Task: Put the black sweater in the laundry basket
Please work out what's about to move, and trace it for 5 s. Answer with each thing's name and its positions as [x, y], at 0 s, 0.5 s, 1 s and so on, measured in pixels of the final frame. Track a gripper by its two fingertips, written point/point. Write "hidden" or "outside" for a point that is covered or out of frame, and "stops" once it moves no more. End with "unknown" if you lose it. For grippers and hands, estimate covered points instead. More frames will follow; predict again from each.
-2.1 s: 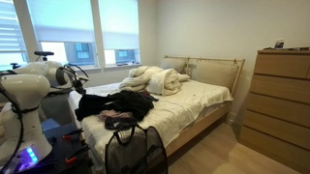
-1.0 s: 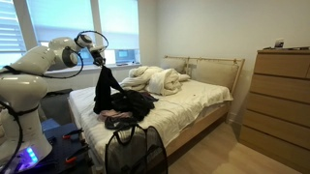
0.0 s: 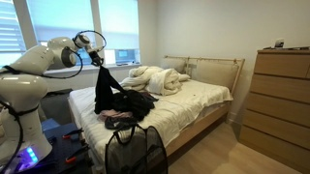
black sweater: [105, 94] [98, 92] [89, 90] [98, 88] [97, 87] [97, 87] [100, 82] [104, 73] [108, 61] [113, 51] [113, 44]
gripper: [103, 69]/[102, 69] [90, 71]/[90, 71] [82, 68]/[81, 68] [93, 63]/[93, 63] [89, 60]/[89, 61] [89, 61]/[89, 62] [93, 60]/[92, 60] [105, 43]/[104, 43] [108, 28]/[108, 28] [109, 16]/[109, 17] [108, 3]/[108, 3]

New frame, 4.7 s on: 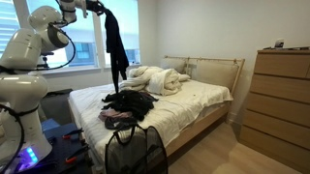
black sweater: [116, 47] [111, 42] [104, 40] [113, 46] [117, 49] [111, 53] [112, 56] [116, 56] [129, 56] [132, 63] [131, 63]
gripper: [109, 11]/[109, 11] outside outside outside outside [105, 3]/[105, 3] [106, 5]/[106, 6] [111, 6]/[111, 7] outside stops

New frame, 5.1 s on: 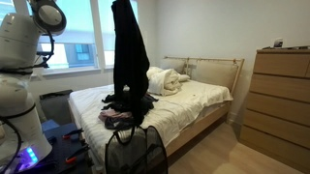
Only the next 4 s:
black sweater: [131, 62] [133, 69] [130, 69] [131, 69] [136, 71] [146, 83] [148, 87] [147, 89] [147, 91]
gripper: outside outside outside outside outside/[132, 1] [144, 18]/[144, 19] [148, 31]/[148, 31] [150, 34]/[150, 34] [144, 33]/[143, 34]

